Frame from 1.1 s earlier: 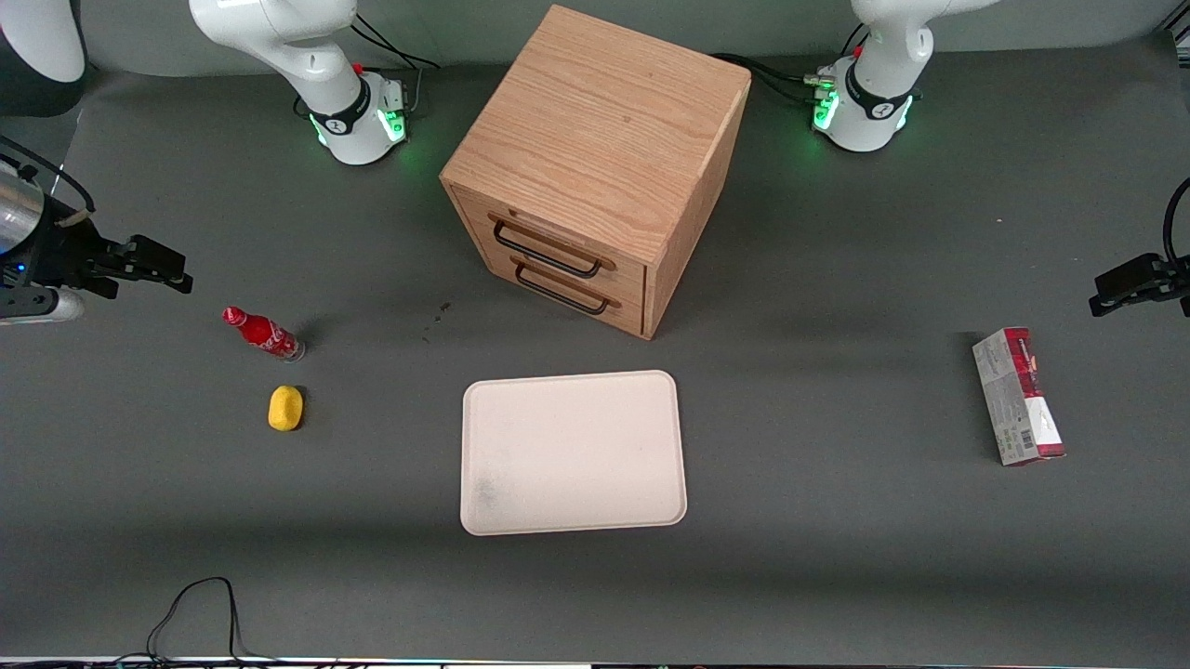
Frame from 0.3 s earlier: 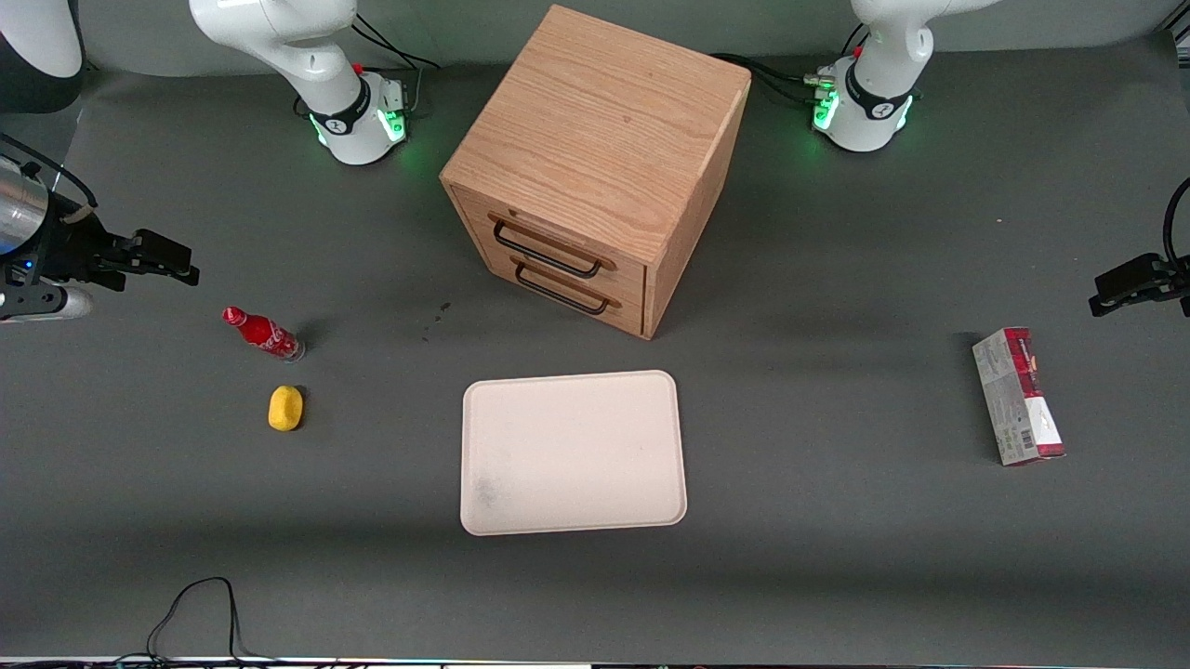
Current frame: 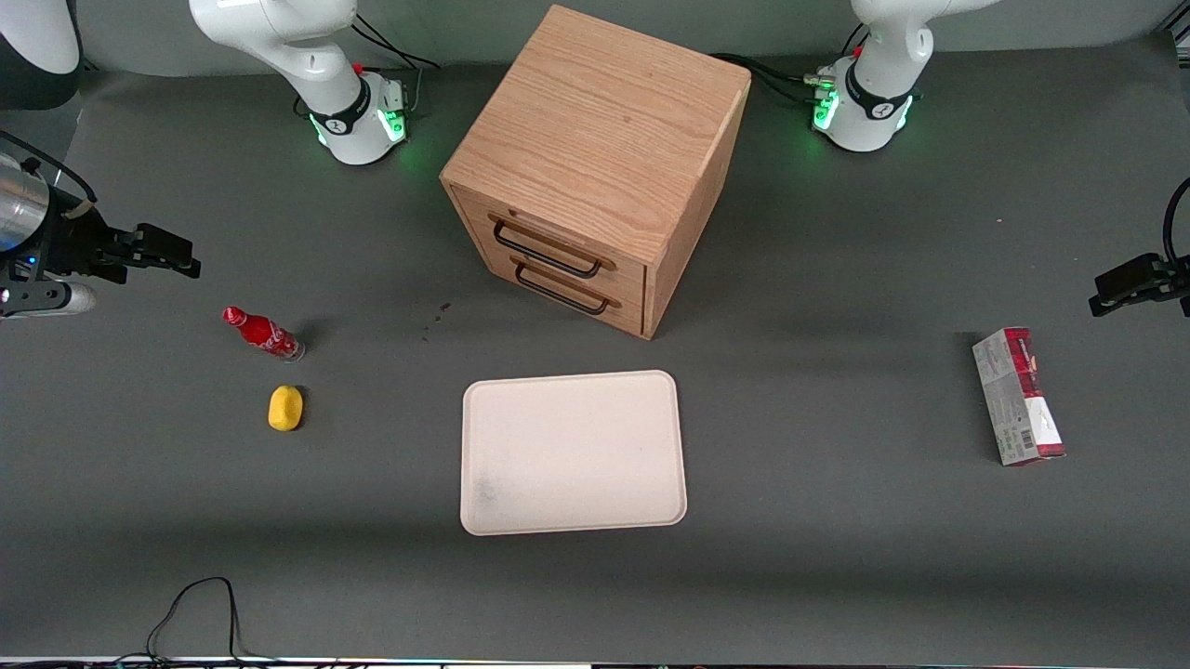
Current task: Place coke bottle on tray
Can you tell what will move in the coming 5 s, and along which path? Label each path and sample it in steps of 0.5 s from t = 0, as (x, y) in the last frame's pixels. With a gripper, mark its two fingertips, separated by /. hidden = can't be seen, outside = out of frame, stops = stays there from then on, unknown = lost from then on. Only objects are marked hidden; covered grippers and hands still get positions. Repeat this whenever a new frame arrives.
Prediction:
red coke bottle: (264, 334) (264, 334) (264, 334) (264, 334) (264, 334) (264, 334) (264, 334) (263, 335) (261, 336) (233, 333) (219, 343)
gripper: (128, 276)/(195, 271) (98, 240)/(167, 235) (78, 216)/(141, 208) (135, 259)/(194, 251) (175, 303)/(230, 296) (202, 316)/(255, 309) (208, 315)/(259, 308) (227, 316)/(248, 313) (229, 316)/(245, 314) (202, 311)/(219, 310) (165, 314)/(184, 314)

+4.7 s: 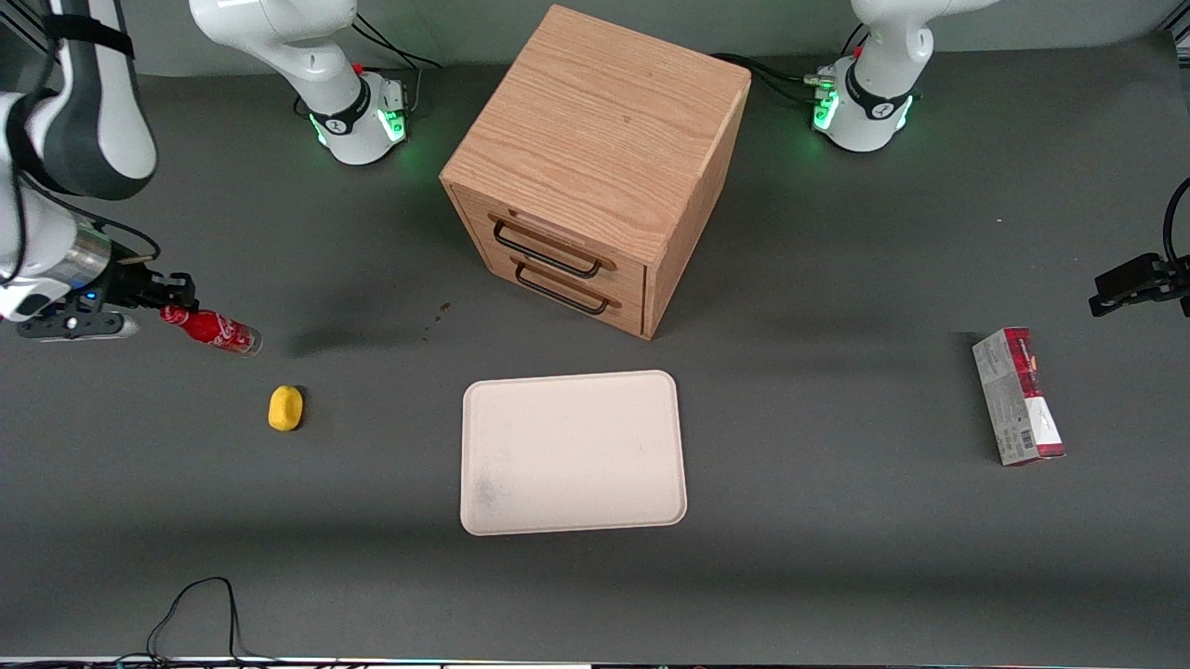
red coke bottle: (216, 331) (221, 351) (247, 375) (292, 401) (359, 427) (423, 446) (456, 464) (474, 478) stops
gripper: (176, 308)/(193, 308) (173, 327)/(192, 328) (209, 353)/(228, 355) (253, 380)/(272, 383) (333, 408)/(351, 414) (399, 422)/(415, 429) (431, 446)/(447, 454) (454, 454)/(469, 463) (462, 456)/(477, 464) (452, 455)/(479, 469) (438, 449)/(488, 476)

